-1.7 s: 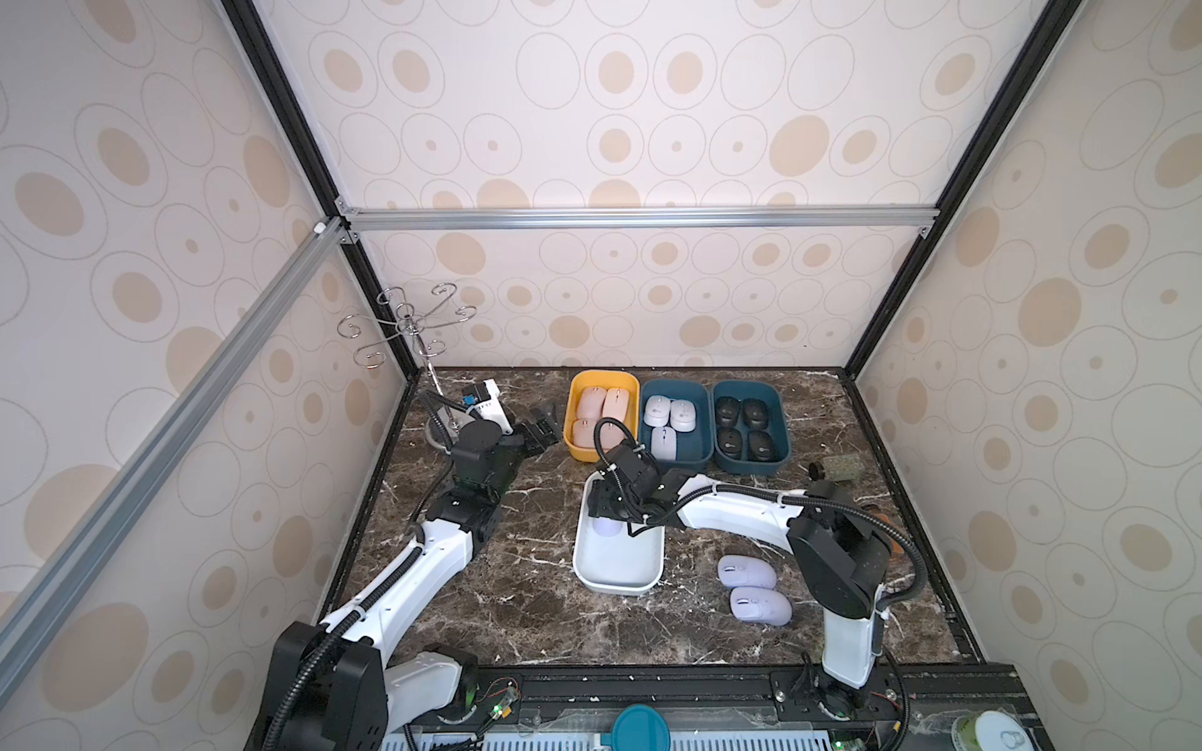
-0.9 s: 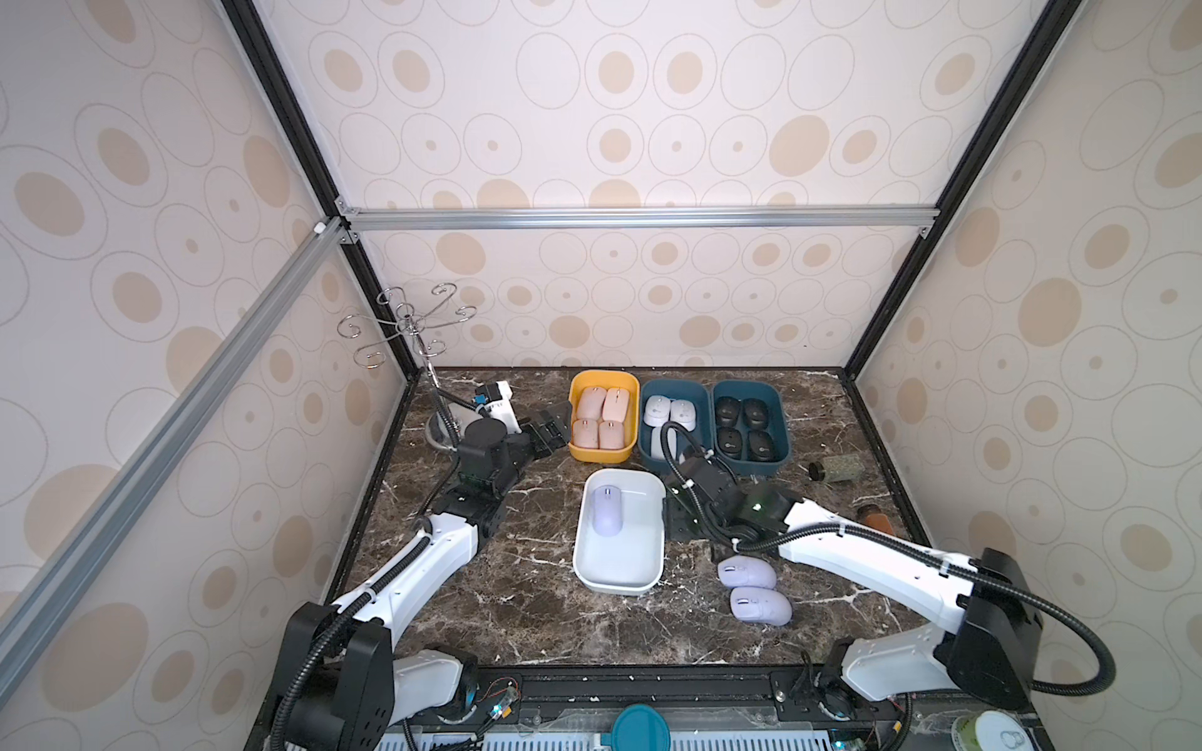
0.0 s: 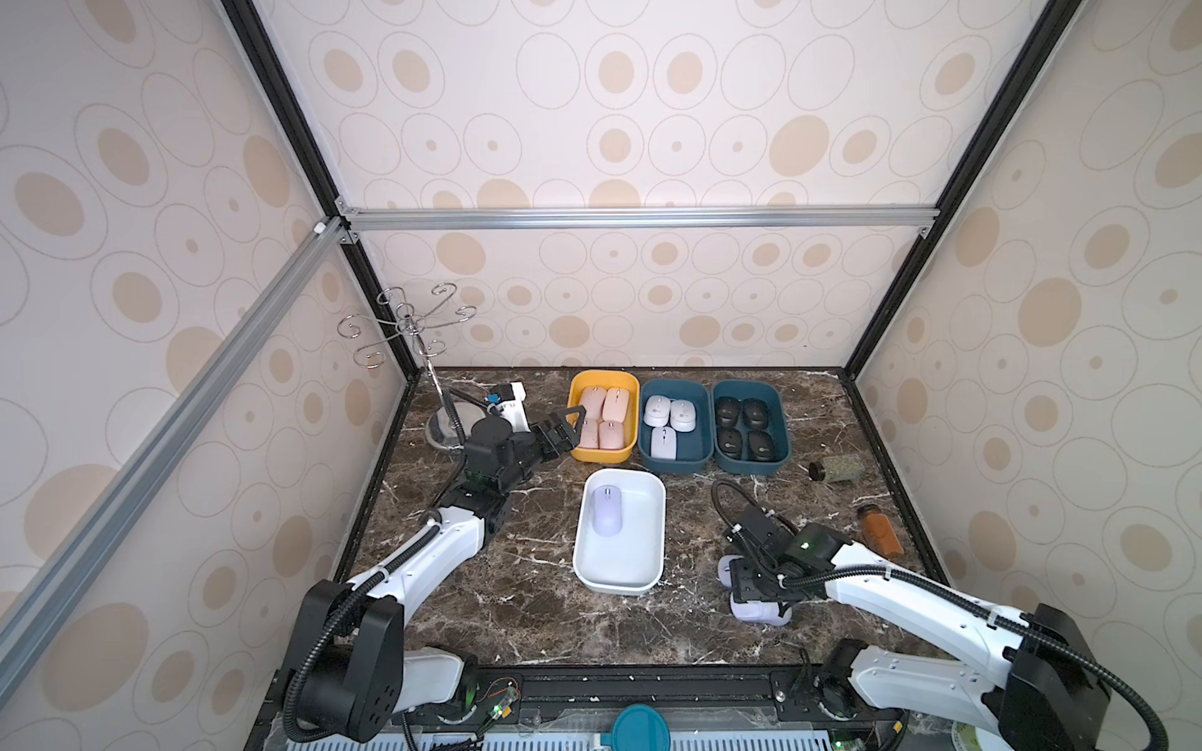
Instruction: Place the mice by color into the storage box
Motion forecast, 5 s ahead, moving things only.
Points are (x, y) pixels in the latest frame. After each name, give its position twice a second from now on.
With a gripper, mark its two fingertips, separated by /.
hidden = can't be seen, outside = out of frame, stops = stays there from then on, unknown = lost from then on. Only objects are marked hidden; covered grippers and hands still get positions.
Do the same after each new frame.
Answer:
lavender mouse: (748, 573) (748, 570) (748, 552) (758, 545) (759, 543) (757, 544) hidden hidden hidden hidden hidden
robot's right gripper: (738, 587)/(773, 588) (733, 588)/(768, 587) (736, 557)/(774, 560) (744, 527)/(778, 535) (738, 535)/(770, 542) (737, 534)/(763, 537) (645, 512)/(671, 510) (628, 513)/(652, 512) (622, 514)/(651, 513) (632, 493)/(657, 493) (755, 592)/(787, 593)

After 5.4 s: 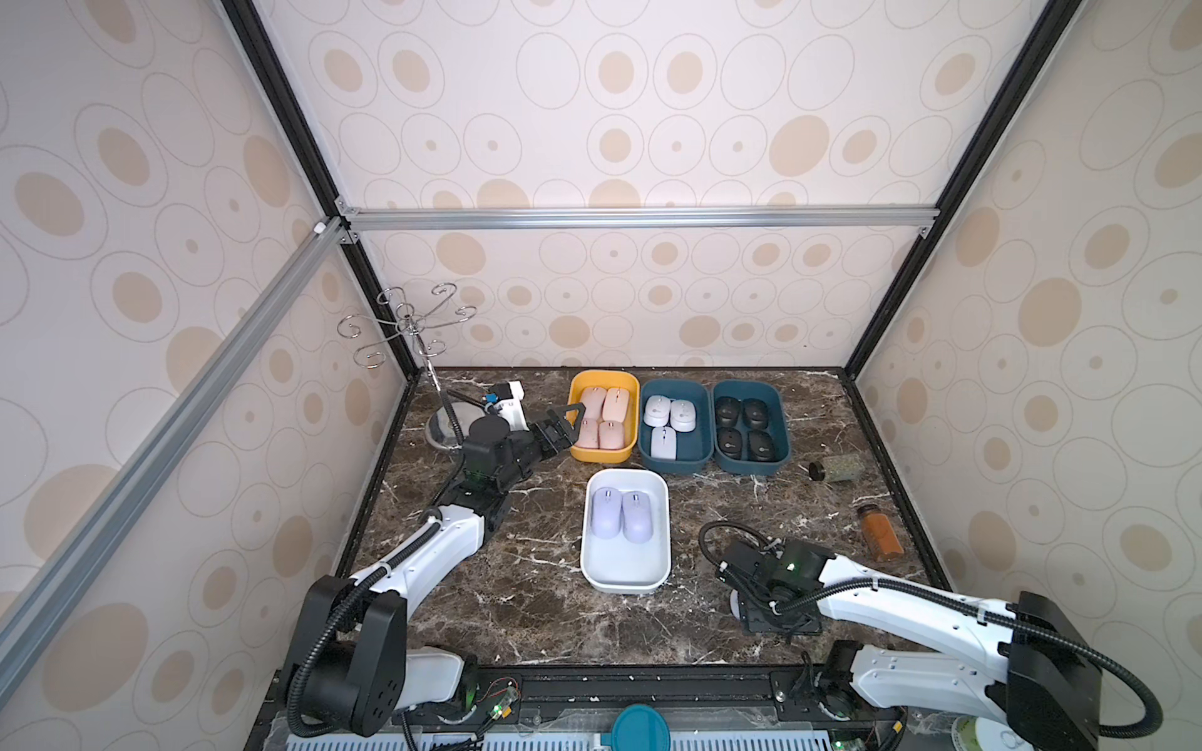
lavender mouse: (761, 605) (764, 595) (767, 585) (733, 560) (659, 542) (618, 547) (610, 558) stops
robot's right gripper: (754, 622)/(797, 624) (748, 583)/(794, 596) (756, 565)/(785, 577) (738, 555)/(765, 562) (628, 537)/(655, 537) (600, 540)/(626, 541) (593, 557)/(618, 559) (591, 557)/(621, 559) (625, 558)/(630, 558) (624, 567)/(628, 566) (623, 549)/(628, 548)

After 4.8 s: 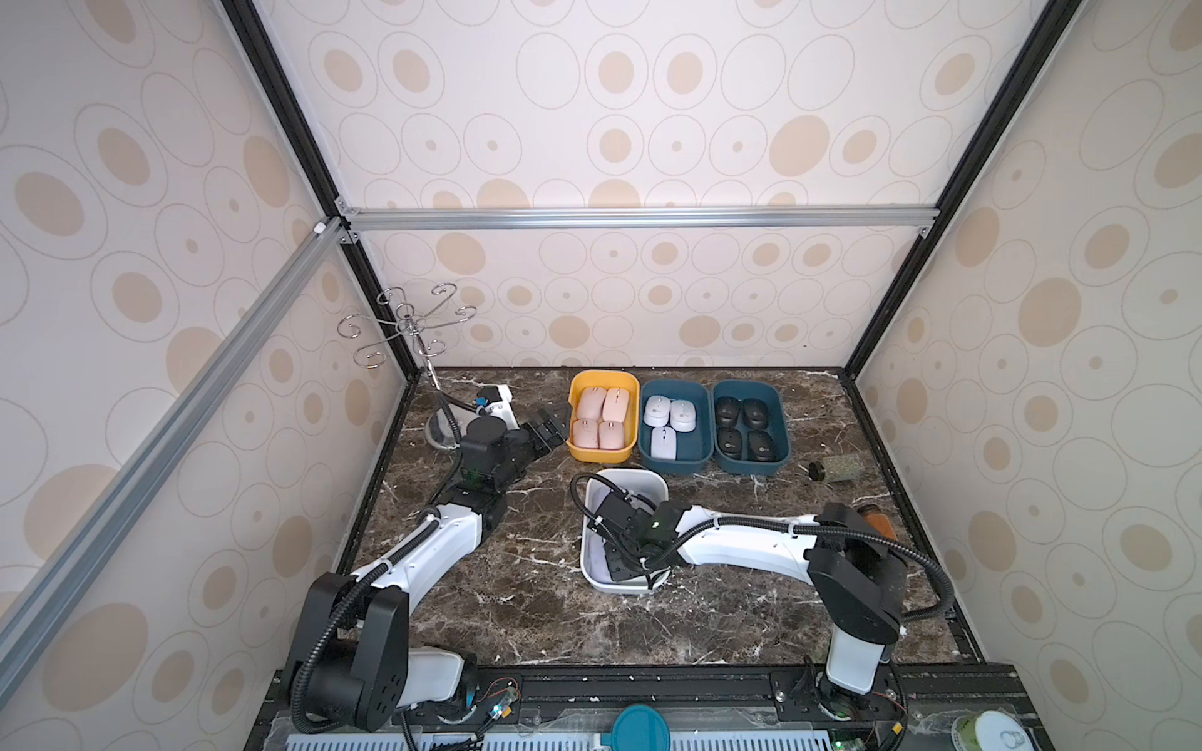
white storage box: (625, 531) (625, 531) (625, 531) (625, 531) (625, 531) (640, 531) (658, 536) stops
lavender mouse: (607, 513) (608, 509) hidden (608, 509) (608, 509) (628, 507) (639, 513) stops
lavender mouse: hidden hidden hidden hidden (637, 516) (655, 518) (668, 521) stops
lavender mouse: (608, 558) (608, 558) (608, 558) (608, 558) (608, 558) (621, 555) (639, 563) stops
robot's left gripper: (538, 424)/(569, 406) (537, 426)/(569, 407) (536, 427)/(567, 408) (538, 434)/(569, 416) (576, 527)/(607, 514) (604, 513)/(634, 503) (614, 526)/(643, 517) (607, 521)/(640, 513) (511, 440)/(567, 434) (438, 480)/(494, 469) (441, 486)/(493, 479)
robot's right gripper: (622, 565)/(626, 564) (601, 538)/(622, 532) (601, 548)/(625, 541) (615, 508)/(642, 501) (722, 507)/(754, 509) (721, 518)/(753, 521) (722, 519)/(751, 522) (713, 530)/(742, 533) (727, 482)/(774, 479) (741, 480)/(788, 472) (767, 483)/(812, 484)

